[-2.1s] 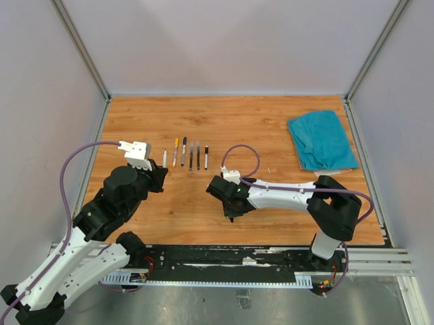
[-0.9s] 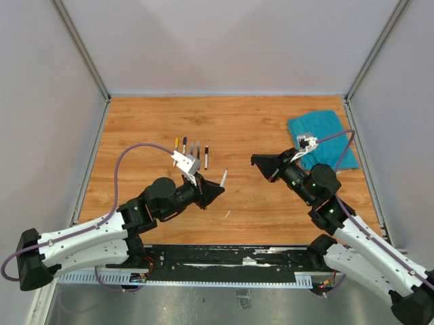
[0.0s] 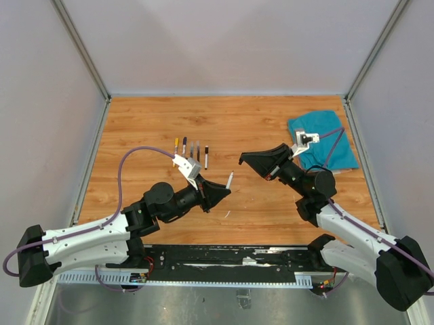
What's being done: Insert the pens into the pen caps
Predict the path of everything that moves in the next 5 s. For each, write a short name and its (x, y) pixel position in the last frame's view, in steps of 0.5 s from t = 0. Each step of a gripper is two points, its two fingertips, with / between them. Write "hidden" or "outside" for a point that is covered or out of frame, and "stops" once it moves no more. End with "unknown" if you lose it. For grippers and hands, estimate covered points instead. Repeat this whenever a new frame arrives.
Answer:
black pen cap: (241, 161) (238, 164) (235, 166) (233, 167) (232, 169) (230, 173) (226, 170) (225, 168) hidden (227, 171) (227, 175)
robot's right gripper: (242, 154)/(242, 153) (239, 158)/(239, 157) (235, 161)/(235, 161) (233, 162)/(233, 161) (233, 163)/(233, 162) (228, 168)/(228, 167) (230, 179)/(232, 173) (234, 159)/(247, 148) (221, 170)/(231, 162) (222, 166)/(227, 163) (224, 169)/(225, 168)

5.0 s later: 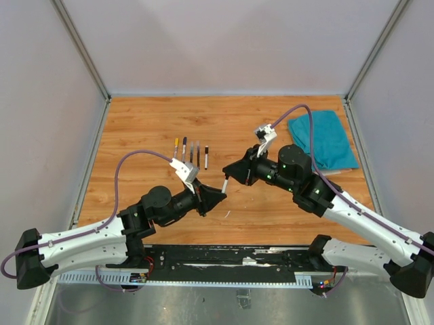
white marker pen: (225, 185) (226, 191) (226, 198) (226, 201) (224, 186) (226, 174) (225, 160) hidden hidden hidden hidden
black pen cap: (227, 175) (227, 182) (229, 189) (229, 192) (226, 174) (228, 164) (226, 152) hidden hidden hidden hidden
robot's left gripper: (225, 192)/(225, 192) (226, 197)/(227, 197) (226, 203)/(227, 204) (227, 207)/(228, 208) (223, 198)/(223, 199) (224, 195)/(225, 195) (223, 168)/(224, 169) (219, 163)/(220, 163) (215, 163)/(216, 163) stops
robot's right gripper: (224, 169)/(225, 168) (222, 177)/(224, 176) (224, 185)/(226, 184) (229, 189)/(231, 188) (238, 180)/(253, 169) (264, 177)/(283, 172) (268, 189)/(287, 185) (268, 195)/(288, 191) (269, 199)/(289, 196) stops

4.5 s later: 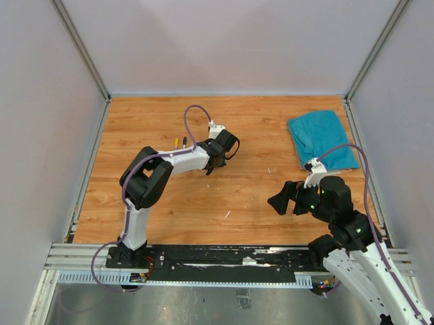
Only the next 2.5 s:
robot's left gripper: (213, 161)/(216, 161) (214, 161)/(216, 161) (210, 163)/(214, 163) (210, 159)/(218, 159) (181, 143)/(198, 144) (143, 168)/(166, 167)
robot's right gripper: (269, 199)/(289, 196) (269, 200)/(289, 197) (268, 200)/(288, 197) (269, 198)/(289, 194) (280, 184)/(304, 177) (293, 183)/(319, 178)

